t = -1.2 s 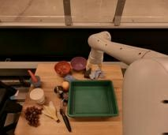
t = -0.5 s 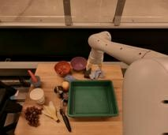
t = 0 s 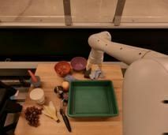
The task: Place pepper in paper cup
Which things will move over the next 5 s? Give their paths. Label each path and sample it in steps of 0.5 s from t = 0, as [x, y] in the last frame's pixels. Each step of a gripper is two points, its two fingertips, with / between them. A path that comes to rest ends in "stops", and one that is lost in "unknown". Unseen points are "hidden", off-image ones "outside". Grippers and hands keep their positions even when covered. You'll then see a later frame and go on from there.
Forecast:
robot's right gripper: [88, 69]/[102, 69] [88, 69]/[102, 69] [88, 69]/[102, 69] [83, 67]/[97, 64] [67, 64]/[80, 59] [55, 64]/[67, 57] [55, 64]/[67, 57] [47, 63]/[59, 56] [30, 66]/[41, 58] [29, 67]/[40, 59] [27, 75]/[38, 67]

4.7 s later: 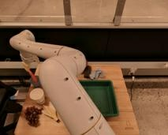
red pepper: [33, 76] [33, 76] [33, 77] [35, 77] [36, 74] [36, 73] [38, 74] [35, 79] [33, 84] [34, 88] [36, 91]
robot's right gripper: [29, 70]/[40, 61] [28, 77]/[39, 68] [28, 76]/[39, 68] [32, 75]/[36, 71] [34, 71]/[35, 71] [31, 65]/[32, 65] [35, 66]/[36, 65] [32, 74]/[33, 74] [28, 78]/[30, 77] [30, 82]/[31, 82] [28, 88]/[39, 83]

